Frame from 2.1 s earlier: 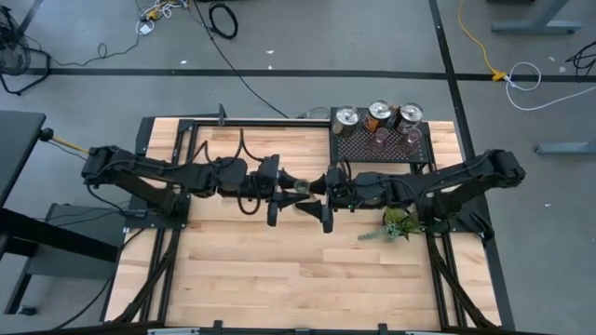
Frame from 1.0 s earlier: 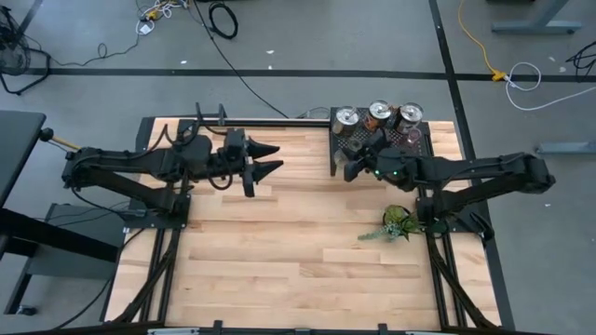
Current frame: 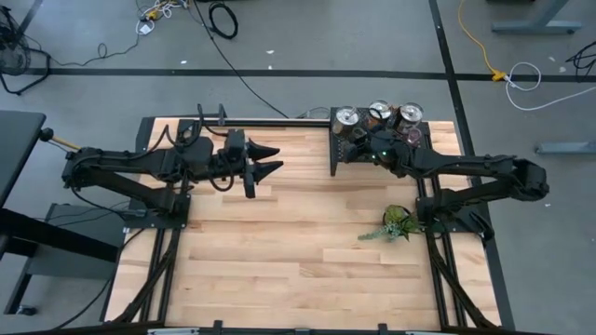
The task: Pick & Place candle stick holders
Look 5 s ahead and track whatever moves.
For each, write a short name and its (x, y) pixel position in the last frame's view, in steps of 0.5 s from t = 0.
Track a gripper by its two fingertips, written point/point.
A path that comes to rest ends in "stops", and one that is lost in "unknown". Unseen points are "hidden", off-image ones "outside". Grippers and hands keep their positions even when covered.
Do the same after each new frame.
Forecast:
robot's left gripper: (280, 151)/(283, 162) (280, 152)/(283, 163) (280, 152)/(283, 163) (280, 153)/(283, 164) (280, 153)/(283, 164) (280, 154)/(283, 165) (280, 157)/(282, 168) (276, 157)/(280, 168) (249, 169)/(251, 180) (239, 189)/(241, 199) (235, 183)/(235, 192)
robot's right gripper: (348, 135)/(352, 134) (343, 137)/(351, 134) (344, 133)/(352, 130) (349, 128)/(359, 124) (350, 128)/(358, 124) (345, 164)/(345, 157) (336, 200)/(335, 196) (339, 205)/(338, 201) (367, 207)/(365, 203) (372, 219)/(371, 215) (384, 208)/(382, 204)

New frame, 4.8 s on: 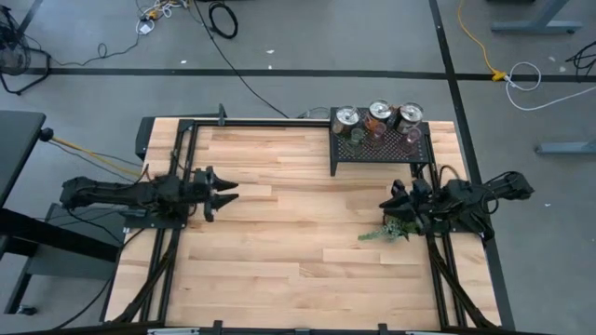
robot's right gripper: (382, 211)/(379, 208) (383, 207)/(381, 203) (377, 192)/(378, 187) stops

